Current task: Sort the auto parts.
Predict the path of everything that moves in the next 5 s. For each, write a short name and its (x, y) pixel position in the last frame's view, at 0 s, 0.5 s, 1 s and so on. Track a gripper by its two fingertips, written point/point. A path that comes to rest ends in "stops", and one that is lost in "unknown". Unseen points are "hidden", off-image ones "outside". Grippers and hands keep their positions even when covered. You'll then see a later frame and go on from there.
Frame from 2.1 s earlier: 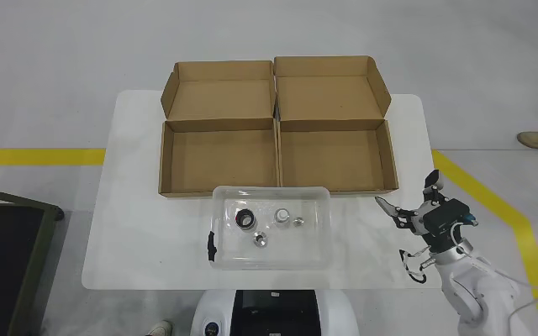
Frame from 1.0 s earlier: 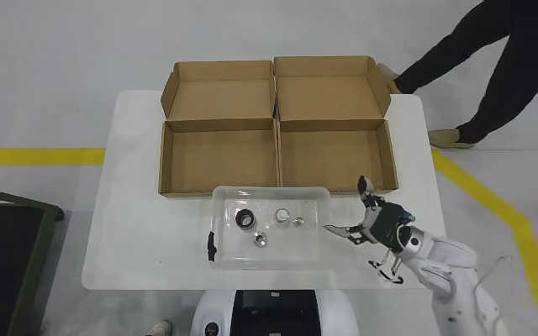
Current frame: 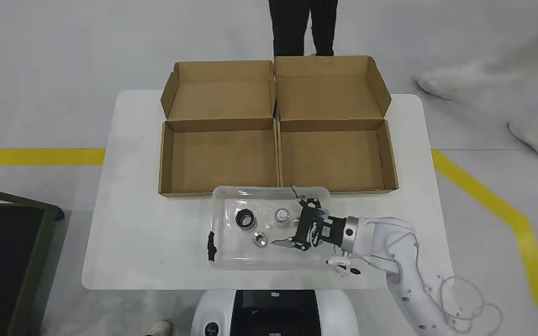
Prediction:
clear bottle with white cap: (282, 218) (282, 218) (282, 218) (281, 219) (285, 215) (297, 201) (309, 188) (309, 180) (306, 174) (305, 168) (306, 161)
robot's right gripper: (273, 244)/(289, 188) (274, 246)/(287, 195) (272, 236)/(283, 196) (273, 224)/(277, 208) (271, 223)/(276, 205) (289, 201)/(294, 182) (310, 189)/(313, 170) (310, 188)/(314, 170) (294, 180)/(303, 166) (296, 166)/(307, 154) (297, 160)/(307, 149)

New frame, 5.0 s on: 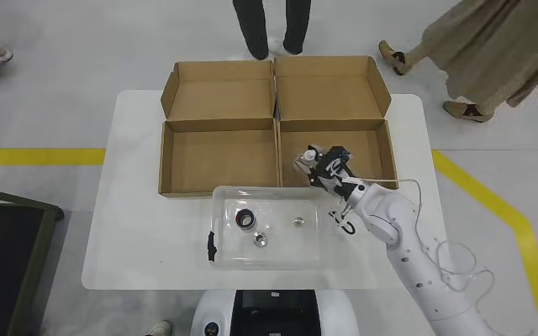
robot's right gripper: (297, 160)/(307, 149) (296, 163)/(306, 152) (291, 171)/(316, 144) (288, 185)/(321, 140) (285, 244)/(306, 182) (287, 265)/(300, 205) (290, 257)/(298, 211) (292, 246)/(298, 208) (293, 257)/(300, 200) (293, 254)/(302, 199) (294, 249)/(302, 207)

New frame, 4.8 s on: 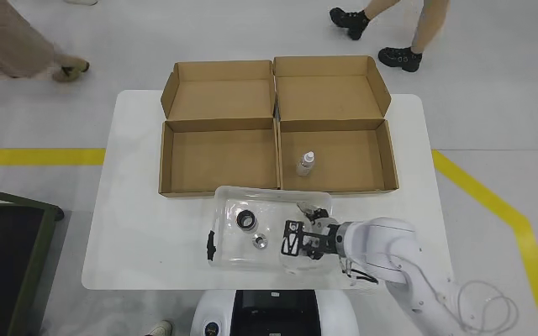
small silver and yellow part: hidden (300, 225) (300, 225) (300, 225) (266, 228) (262, 218) (277, 202) (278, 199) (307, 180) (327, 170) (330, 170)
robot's right gripper: (294, 255)/(303, 203) (295, 241)/(301, 211) (296, 236)/(302, 212) (294, 228)/(295, 224) (269, 230)/(270, 225) (266, 219)/(267, 213) (280, 204)/(281, 199) (281, 201)/(282, 196) (297, 185)/(298, 180) (329, 170)/(332, 167) (330, 168)/(333, 165)

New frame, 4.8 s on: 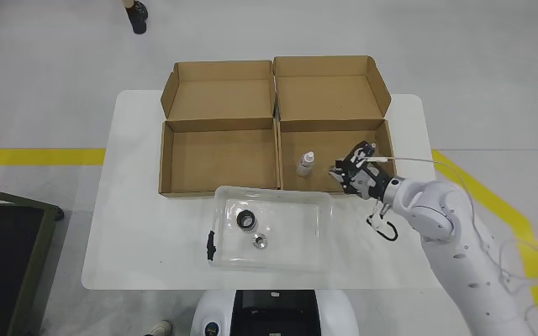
robot's right gripper: (331, 171)/(333, 168) (330, 168)/(332, 165) (319, 176)/(332, 160) (313, 185)/(342, 146) (294, 218)/(318, 161) (272, 255)/(284, 193) (265, 266)/(273, 206) (264, 269)/(269, 216) (261, 259)/(263, 226) (256, 249)/(258, 227) (255, 247)/(256, 230)

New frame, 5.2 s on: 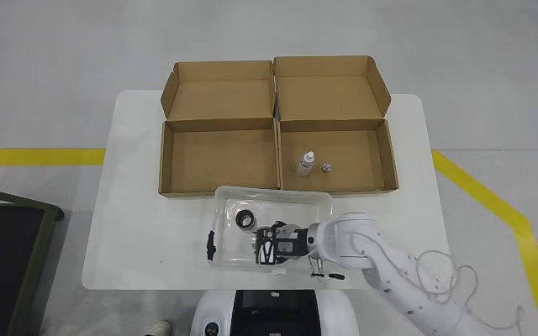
hollow silver metal fitting: (258, 240) (261, 217) (264, 193) (277, 171) (289, 158) (283, 160) (269, 163) (254, 162) (237, 154) (230, 157) (230, 163)
robot's right gripper: (255, 250)/(256, 232) (243, 235)/(247, 214) (249, 205)/(254, 185) (275, 176)/(279, 160) (291, 160)/(294, 147) (277, 168)/(283, 154) (257, 167)/(267, 153) (246, 167)/(256, 153) (228, 158)/(238, 145) (221, 160)/(230, 147) (221, 165)/(229, 153)

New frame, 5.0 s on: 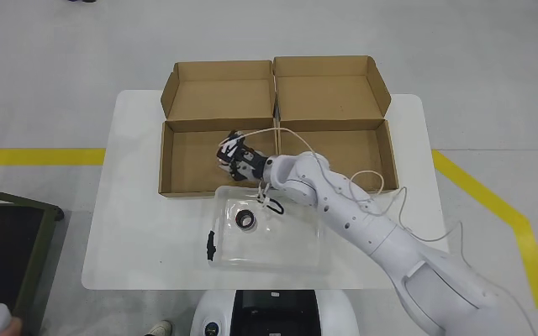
robot's right gripper: (221, 165)/(229, 153) (223, 170)/(233, 155) (212, 170)/(223, 147) (212, 213)/(223, 172) (241, 230)/(251, 184) (241, 230)/(251, 184) (241, 230)/(251, 184) (241, 230)/(251, 184) (241, 230)/(251, 184) (241, 231)/(252, 183) (237, 249)/(245, 191)

